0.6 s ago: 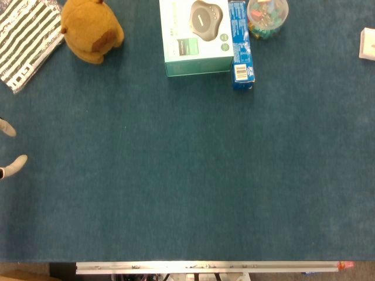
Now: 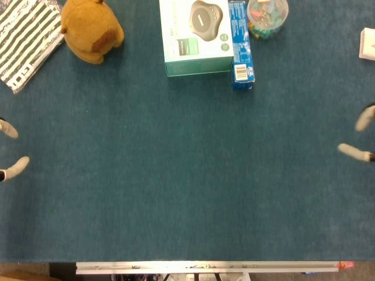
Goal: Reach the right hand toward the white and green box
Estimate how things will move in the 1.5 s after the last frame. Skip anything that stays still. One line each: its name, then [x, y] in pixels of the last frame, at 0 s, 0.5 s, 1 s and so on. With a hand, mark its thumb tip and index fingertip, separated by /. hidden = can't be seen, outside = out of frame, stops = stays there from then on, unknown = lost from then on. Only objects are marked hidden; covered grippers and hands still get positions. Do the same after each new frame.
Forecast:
left robot hand: [28, 158]/[16, 136] [26, 161]/[14, 140] [23, 161]/[11, 140] [22, 161]/[9, 140]
right robot hand: [340, 147]/[358, 129] [262, 130]/[290, 134] [233, 106]/[248, 136] [210, 116]/[226, 150]

